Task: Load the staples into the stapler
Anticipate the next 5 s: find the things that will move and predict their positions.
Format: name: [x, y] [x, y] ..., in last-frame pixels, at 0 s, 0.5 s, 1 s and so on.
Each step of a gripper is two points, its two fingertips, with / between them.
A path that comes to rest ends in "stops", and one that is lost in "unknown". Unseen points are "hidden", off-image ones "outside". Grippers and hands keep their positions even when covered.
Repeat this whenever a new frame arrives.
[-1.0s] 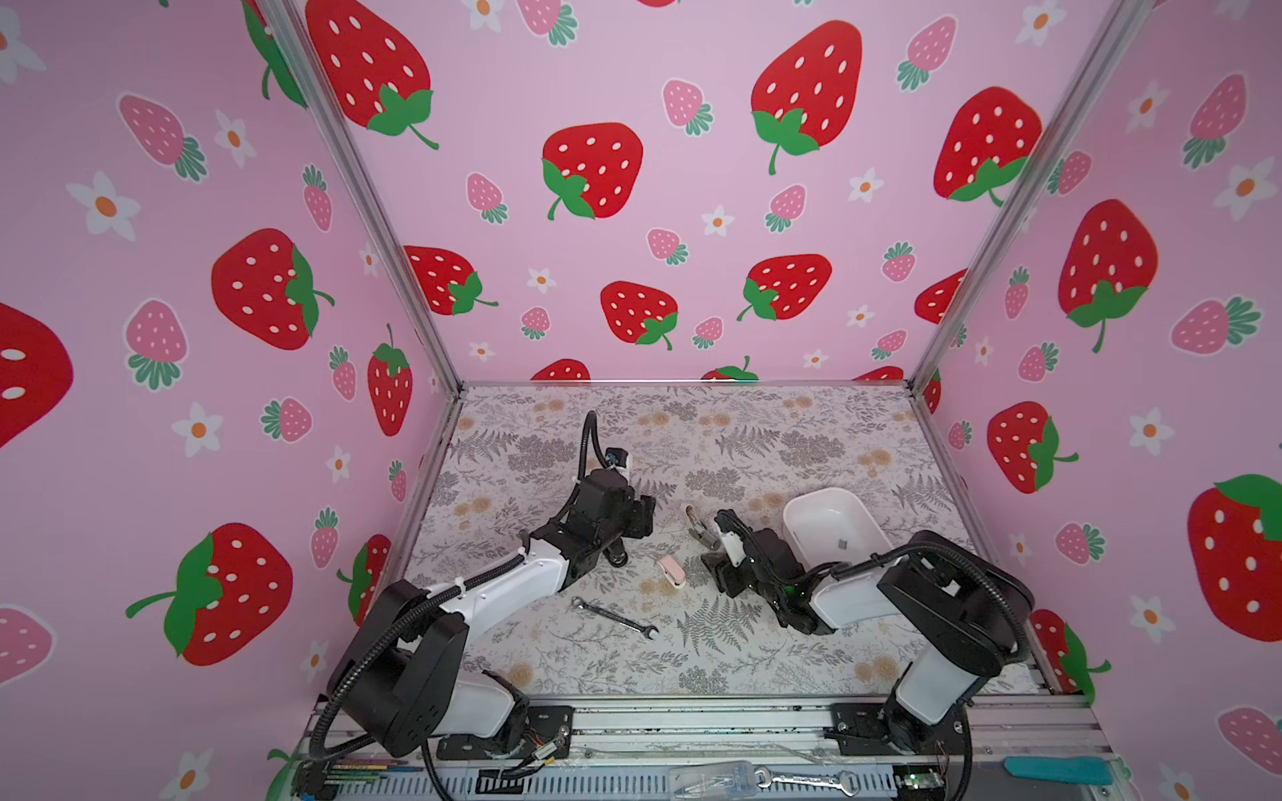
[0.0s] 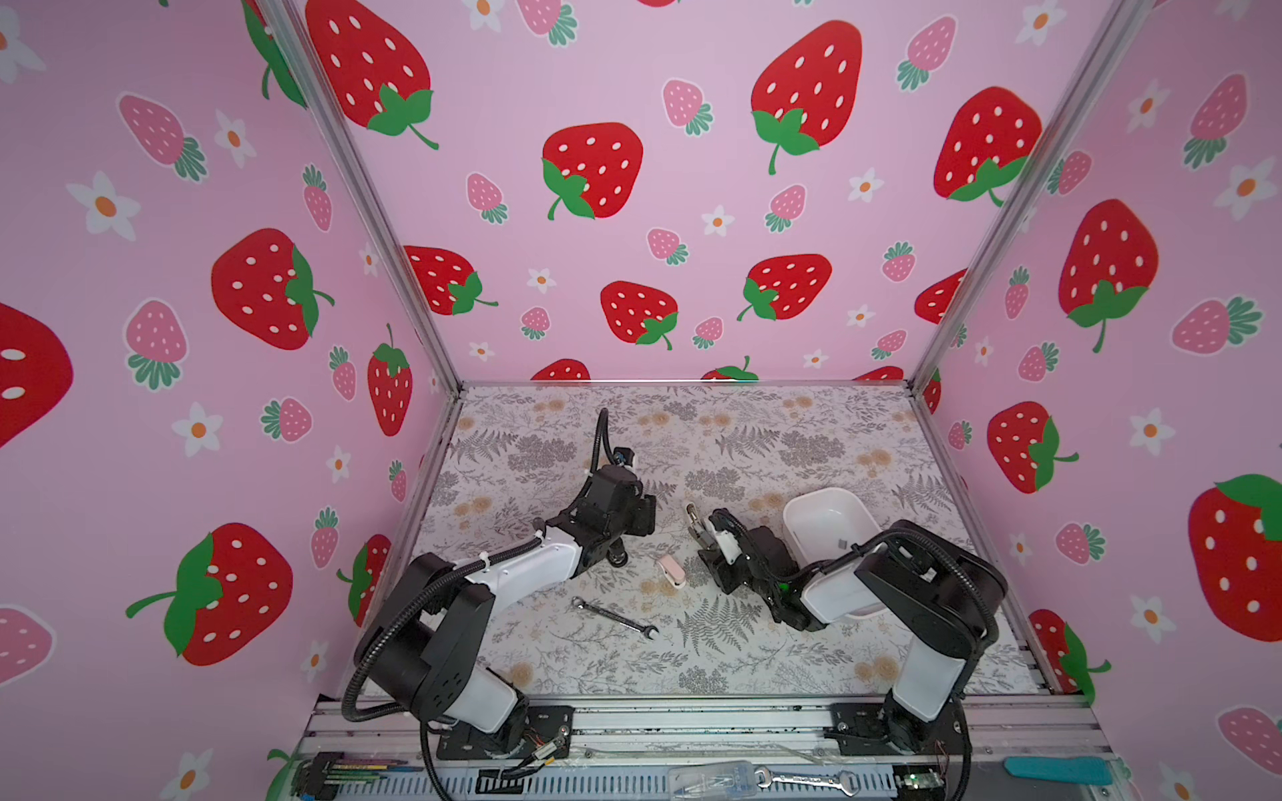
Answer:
robot's left gripper: [623, 499]/[655, 503] [629, 492]/[660, 496] [648, 496]/[677, 503] [667, 509]/[694, 521] [676, 511]/[702, 526] [675, 511]/[702, 526] [674, 513]/[701, 528] [675, 517]/[701, 531] [675, 517]/[701, 532] [666, 501]/[696, 516] [595, 506]/[636, 513]
robot's right gripper: [701, 553]/[719, 540] [700, 547]/[712, 538] [698, 548]/[708, 539] [696, 547]/[706, 539] [701, 556]/[717, 543] [710, 538]/[721, 531] [702, 532]/[710, 527] [702, 534]/[710, 529] [702, 535]/[709, 530] [720, 512]/[733, 506] [817, 519]/[830, 522]

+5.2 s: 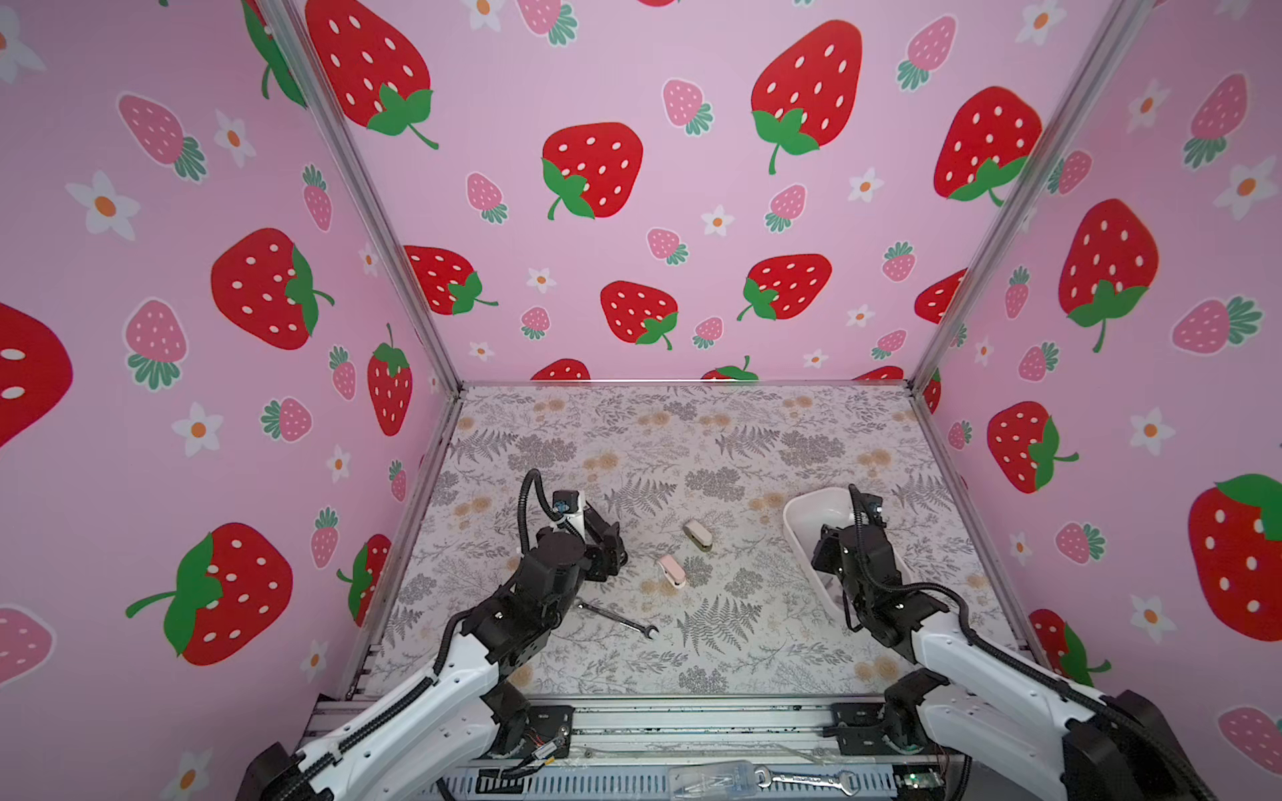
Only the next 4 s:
white plastic tray: [843, 549] [829, 552] [803, 538] [793, 531] stops
robot's left gripper: [573, 522]/[617, 526] [555, 528]/[602, 527] [552, 528]/[598, 525] [548, 516]/[595, 512] [513, 505]/[569, 495] [473, 526]/[526, 508] [492, 505]/[541, 494] [503, 498]/[551, 491] [504, 498]/[551, 491]
robot's right gripper: [824, 529]/[835, 532] [790, 533]/[798, 535] [752, 495]/[759, 497] [753, 481]/[779, 487] [822, 451]/[869, 467] [909, 511]/[960, 542] [879, 483]/[930, 502] [862, 493]/[913, 504] [861, 487]/[913, 498]

